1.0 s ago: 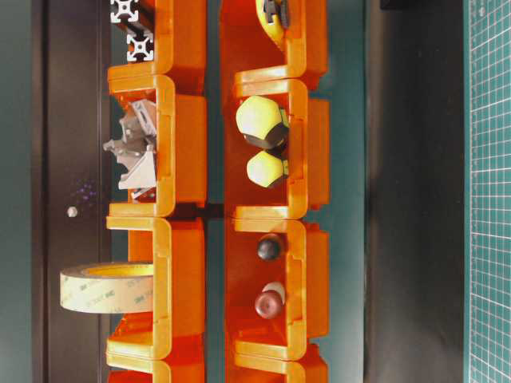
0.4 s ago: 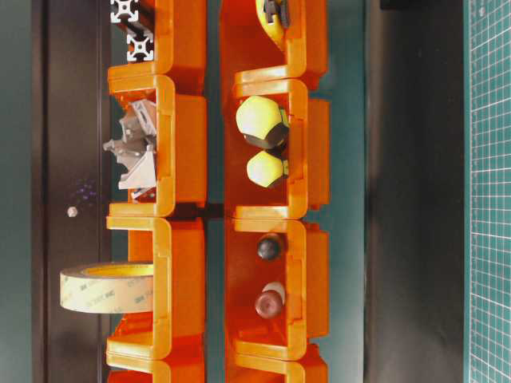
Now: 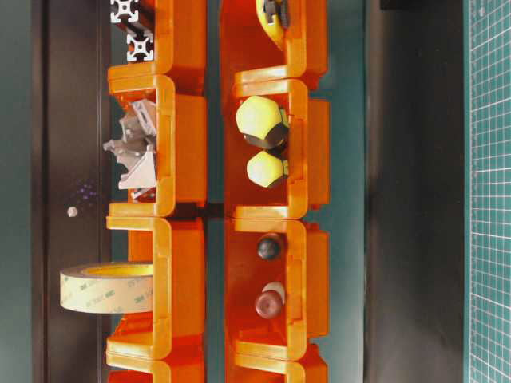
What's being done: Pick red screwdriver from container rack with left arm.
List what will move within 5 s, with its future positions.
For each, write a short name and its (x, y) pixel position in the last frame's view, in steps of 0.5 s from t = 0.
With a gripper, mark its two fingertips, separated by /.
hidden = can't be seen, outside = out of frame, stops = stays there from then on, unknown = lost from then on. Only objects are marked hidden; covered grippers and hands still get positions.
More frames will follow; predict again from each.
red and white screwdriver: (271, 300) (271, 300) (271, 300) (271, 300) (271, 300) (270, 299) (268, 296) (266, 292) (230, 302) (175, 318) (120, 335)
black two-finger gripper: outside (154, 335)/(161, 343) (253, 313)/(258, 319) (259, 304)/(264, 308) (253, 300)/(275, 304) (246, 300)/(310, 305) (252, 294)/(296, 299) (258, 289)/(282, 293) outside outside outside

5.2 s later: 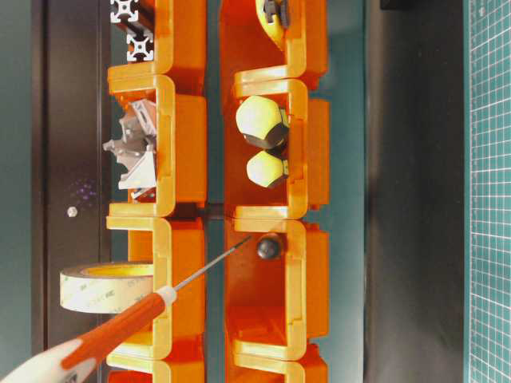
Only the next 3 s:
red and white screwdriver: (100, 341) (257, 254) (345, 215) (390, 205) (431, 200) hidden hidden
black two-finger gripper: outside (247, 253)/(291, 276) (279, 243)/(323, 263) (332, 228)/(375, 242) (375, 218)/(419, 229) (374, 235)/(452, 250) outside

